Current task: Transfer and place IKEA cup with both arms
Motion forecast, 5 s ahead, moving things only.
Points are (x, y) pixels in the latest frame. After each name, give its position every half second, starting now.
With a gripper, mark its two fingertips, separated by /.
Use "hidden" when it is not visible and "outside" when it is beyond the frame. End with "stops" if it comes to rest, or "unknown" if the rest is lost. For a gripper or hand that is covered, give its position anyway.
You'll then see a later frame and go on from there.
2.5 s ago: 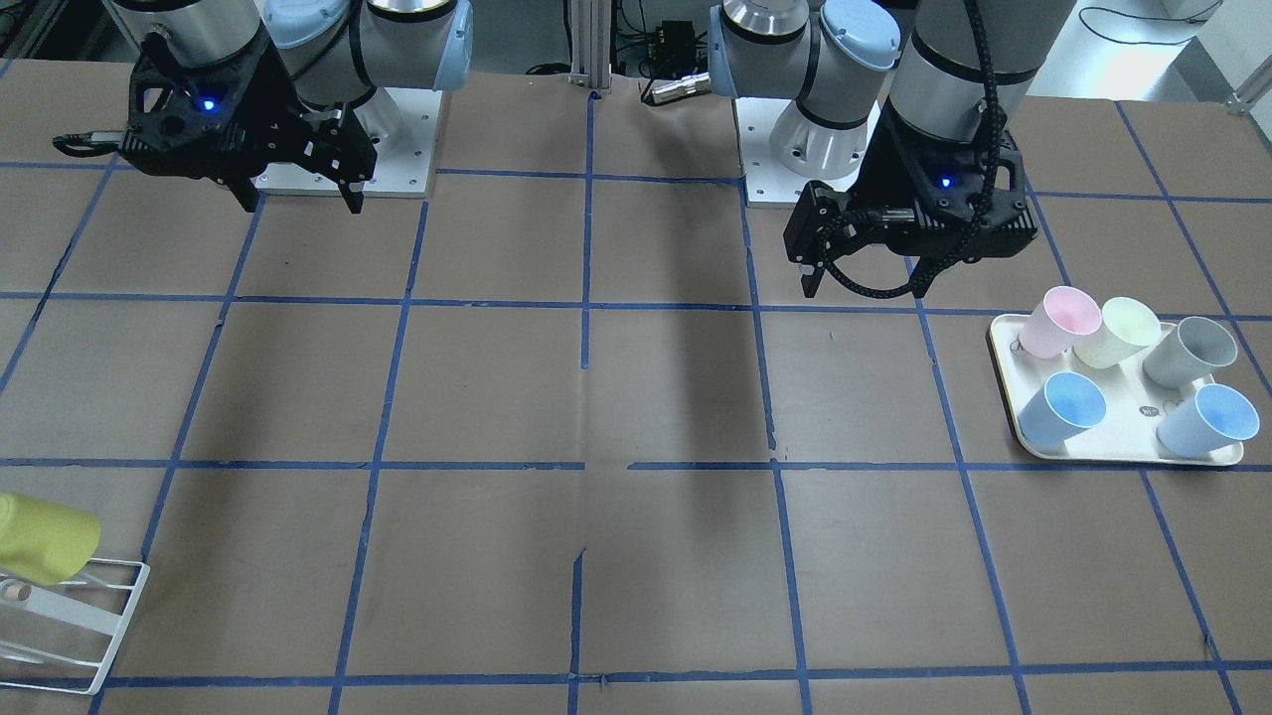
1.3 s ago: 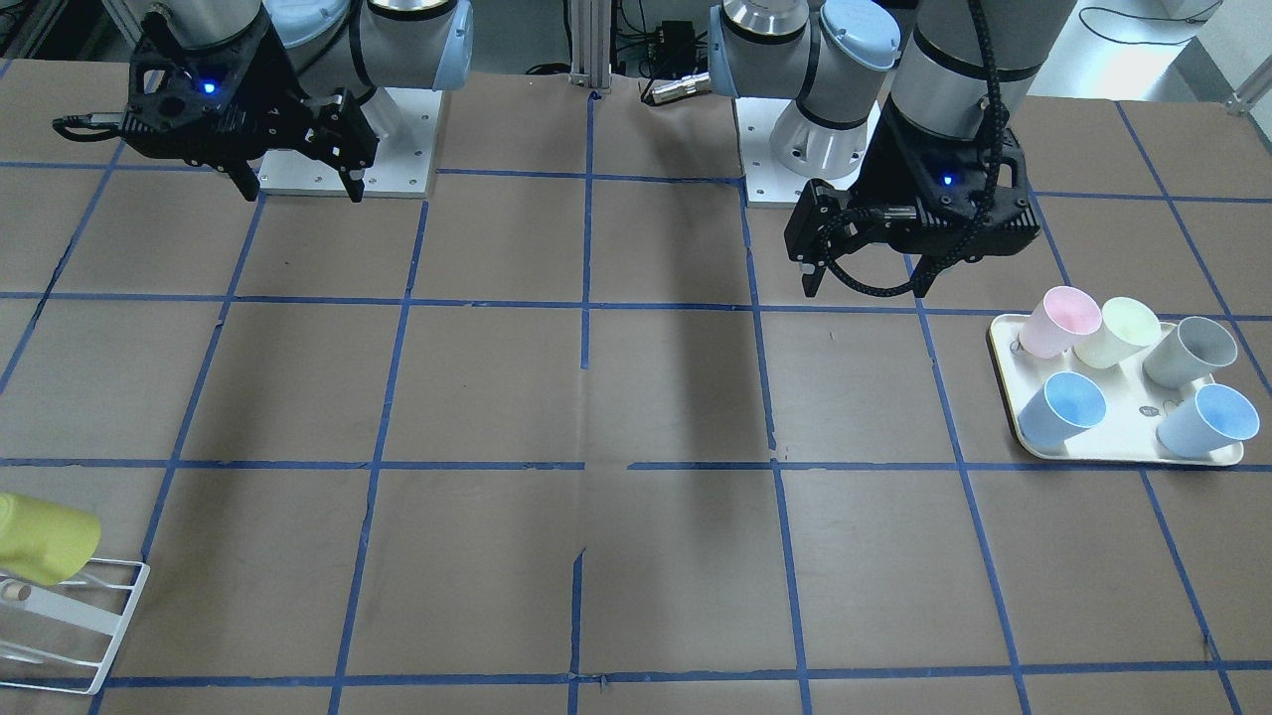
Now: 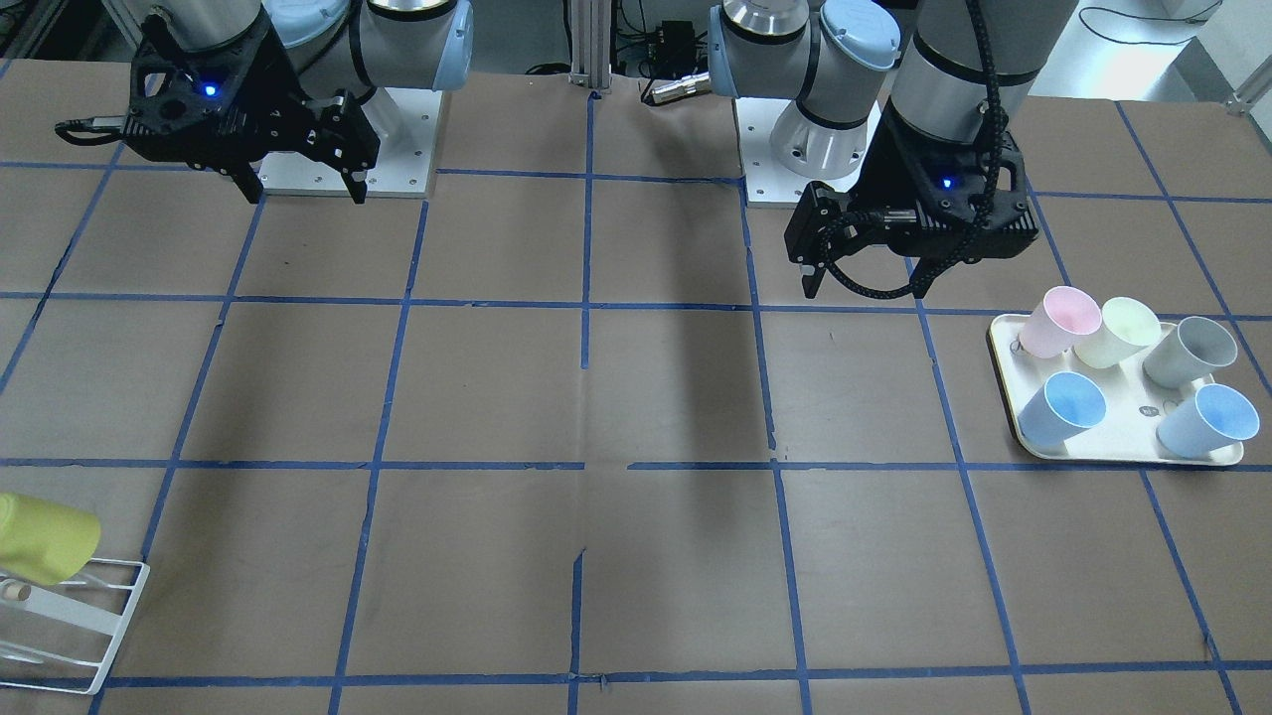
robot's right gripper: (358, 198)/(264, 198) (357, 202)/(262, 202) (294, 219)/(196, 226) (181, 282)/(76, 300) (96, 356)/outside (45, 412)/outside (35, 463)/outside (45, 489)/outside (57, 499)/outside (67, 503)/outside (68, 504)/outside

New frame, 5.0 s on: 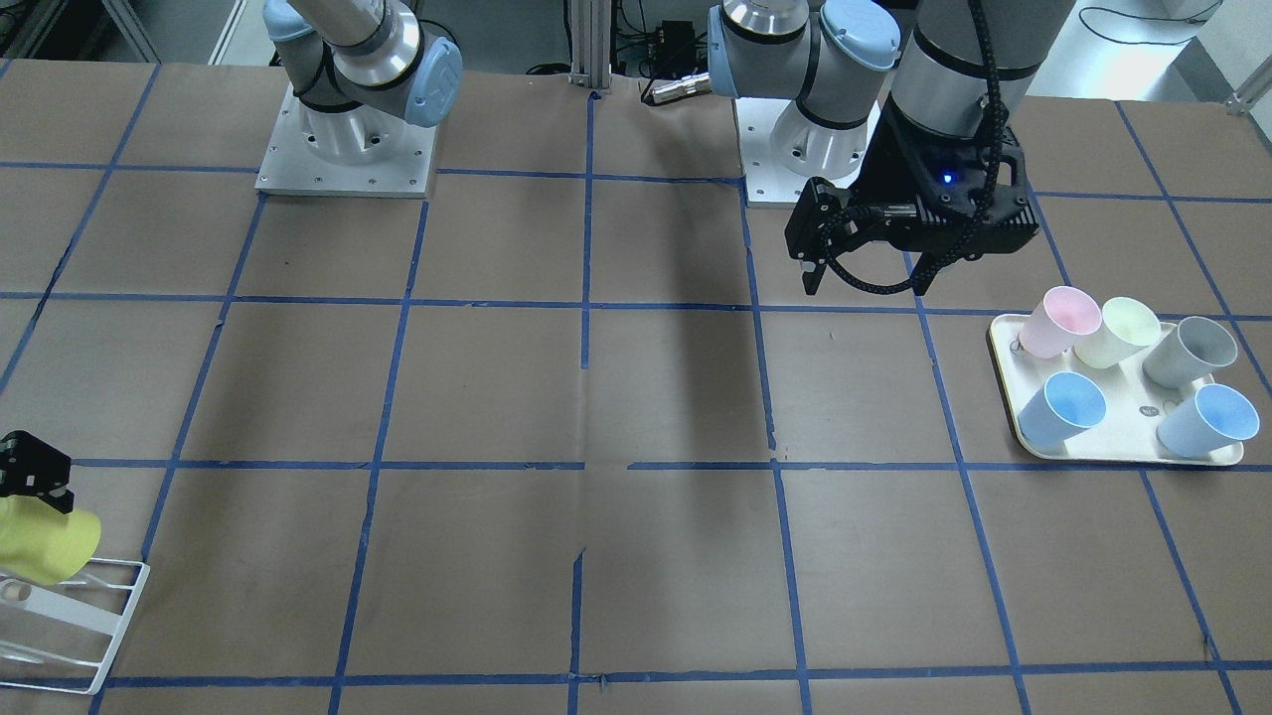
yellow cup: (42, 538) (46, 537) (50, 535) (48, 533) (42, 531) (36, 528) (31, 466) (27, 404) (149, 358) (310, 318) (400, 293)
robot's left gripper: (910, 290)/(813, 289) (910, 289)/(813, 289) (911, 289)/(813, 289) (910, 290)/(813, 289) (911, 289)/(813, 289) (912, 290)/(814, 289) (911, 290)/(813, 289) (905, 290)/(808, 288) (823, 293)/(740, 274) (719, 281)/(660, 243) (642, 274)/(615, 216)
robot's right gripper: (68, 505)/outside (71, 506)/outside (70, 505)/outside (74, 500)/outside (68, 498)/outside (48, 485)/outside (32, 430)/outside (30, 350)/outside (141, 335)/(71, 369) (341, 284)/(298, 336) (407, 214)/(387, 272)

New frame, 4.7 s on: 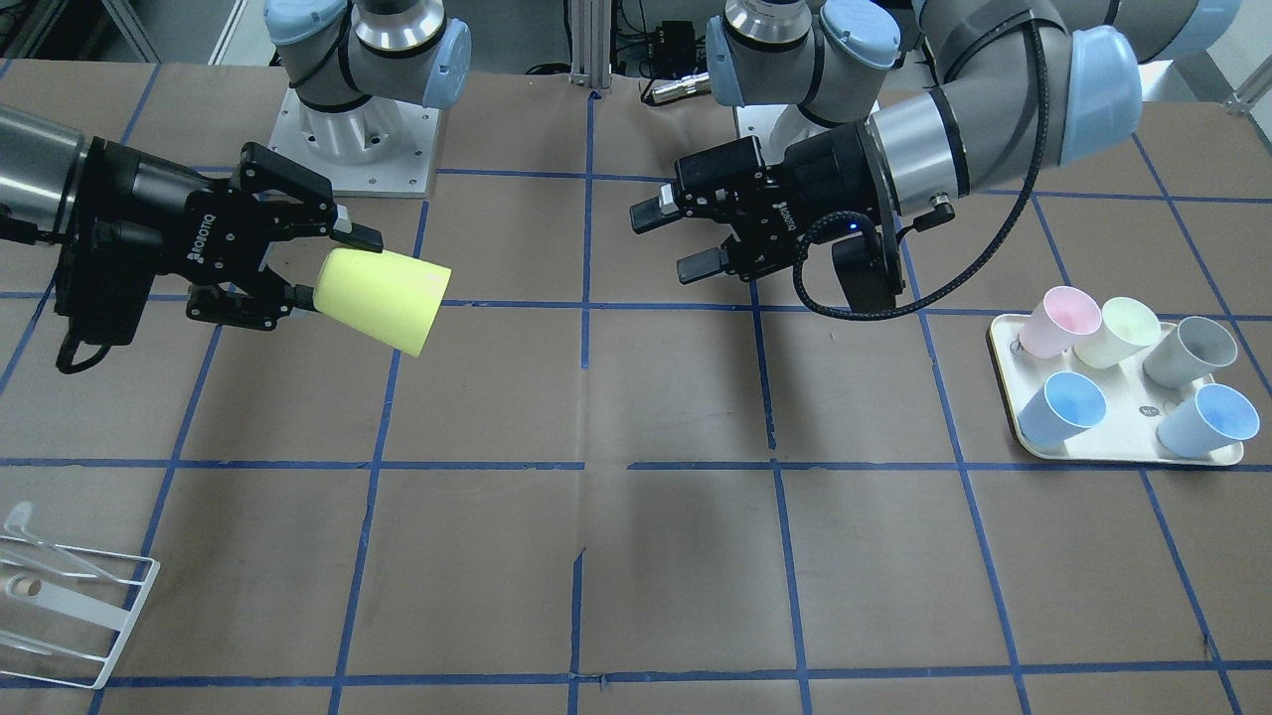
yellow cup: (384, 300) (414, 287) (444, 275) (471, 264) (493, 259) (510, 260) (527, 262) (540, 265) (599, 298) (679, 335) (816, 332)
robot's left gripper: (677, 273)/(633, 225) (627, 272)/(607, 211) (603, 249)/(586, 191) (570, 259)/(546, 195) (543, 272)/(516, 216) (511, 255)/(499, 233) (511, 246)/(507, 240) (515, 246)/(514, 242) (582, 297)/(580, 294) (645, 326)/(641, 324) (740, 318)/(736, 316)
robot's right gripper: (380, 246)/(350, 302) (419, 203)/(407, 260) (432, 214)/(428, 267) (462, 210)/(457, 262) (486, 200)/(479, 251) (507, 195)/(500, 246) (507, 196)/(500, 246) (483, 186)/(474, 252) (407, 187)/(397, 245) (369, 198)/(334, 236) (309, 219)/(242, 224)

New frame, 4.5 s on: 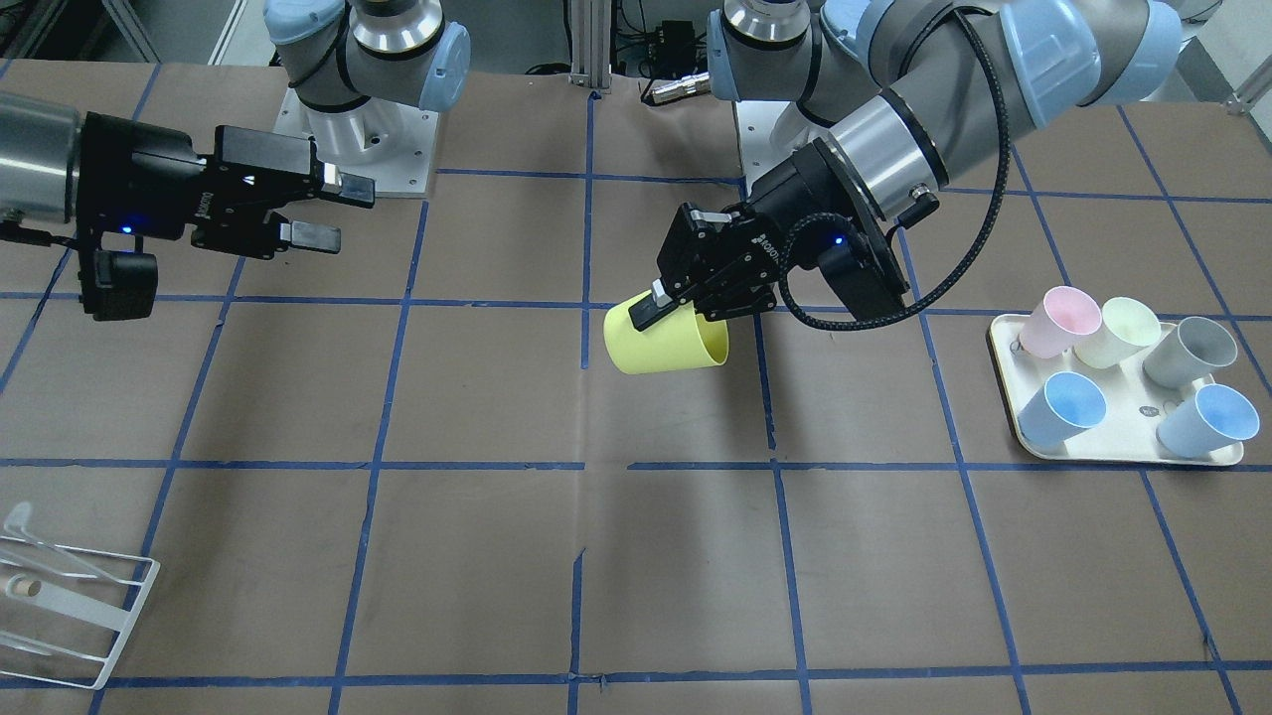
yellow cup: (666, 336) (803, 332) (939, 328) (1033, 354) (1114, 388) (1164, 414) (1134, 417) stops
robot's left gripper: (639, 326)/(635, 324) (728, 319)/(723, 316) (885, 316)/(881, 314) (1056, 336)/(1052, 333) (1136, 373)/(1132, 371) (1134, 401)/(1131, 398) (1124, 404)/(1110, 392) (1162, 402)/(1110, 358) (1161, 355)/(1090, 310) (1064, 300)/(977, 270) (929, 266)/(838, 256)
robot's right gripper: (374, 196)/(342, 237) (314, 216)/(250, 225) (313, 239)/(224, 219) (363, 258)/(269, 236) (366, 265)/(273, 246) (356, 271)/(264, 254) (368, 236)/(280, 219) (355, 230)/(266, 215) (351, 223)/(263, 209) stops

